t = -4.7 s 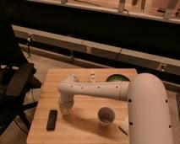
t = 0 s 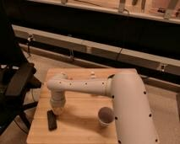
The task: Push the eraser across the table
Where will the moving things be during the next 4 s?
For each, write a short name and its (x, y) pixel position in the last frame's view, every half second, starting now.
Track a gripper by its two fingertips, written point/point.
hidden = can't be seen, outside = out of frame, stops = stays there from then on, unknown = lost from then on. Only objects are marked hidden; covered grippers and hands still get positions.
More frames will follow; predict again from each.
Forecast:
black eraser: (52, 120) (52, 120) (52, 120) (49, 122) (45, 124) (39, 127) (38, 128) stops
robot's right gripper: (59, 114)/(58, 114) (58, 114)/(57, 114) (58, 114)/(57, 114) (57, 119)/(56, 119) (53, 122)/(52, 122) (46, 124)/(45, 124) (48, 122)/(46, 123) (47, 122)/(46, 122) (51, 121)/(50, 121)

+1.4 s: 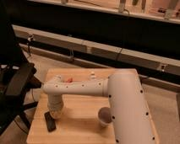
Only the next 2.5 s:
black eraser: (50, 122) (47, 124) (39, 127) (38, 128) stops
robot's right gripper: (57, 118)/(56, 119) (54, 121)/(53, 121) (47, 124)/(45, 124) (46, 123)/(45, 123) (48, 122)/(47, 122) (51, 121)/(50, 121)

